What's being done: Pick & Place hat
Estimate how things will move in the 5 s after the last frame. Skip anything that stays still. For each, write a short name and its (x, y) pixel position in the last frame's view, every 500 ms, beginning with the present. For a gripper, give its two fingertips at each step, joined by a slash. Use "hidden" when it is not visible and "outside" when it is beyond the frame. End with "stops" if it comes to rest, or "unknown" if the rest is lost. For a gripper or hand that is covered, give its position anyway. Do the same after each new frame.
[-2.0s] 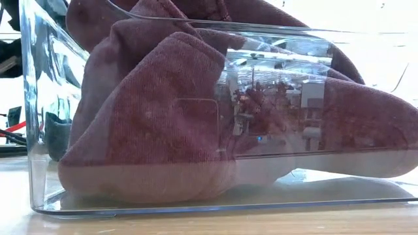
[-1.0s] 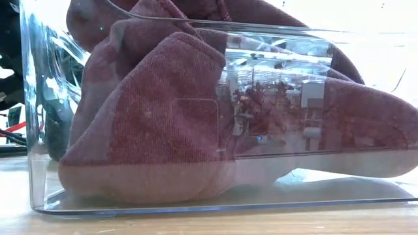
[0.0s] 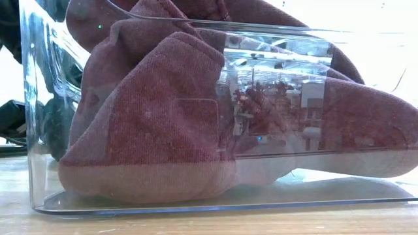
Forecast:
left gripper: (80, 140)/(67, 140) (82, 134)/(75, 134) (94, 104)/(88, 104) (101, 62)/(95, 62) outside outside outside outside outside outside outside

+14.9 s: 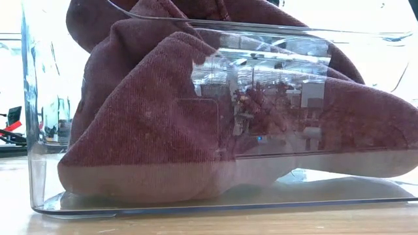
right gripper: outside outside outside outside outside outside (296, 39)/(312, 47) (321, 39)/(336, 50) (340, 47)/(353, 57) (344, 48)/(356, 61) (344, 48)/(356, 62)

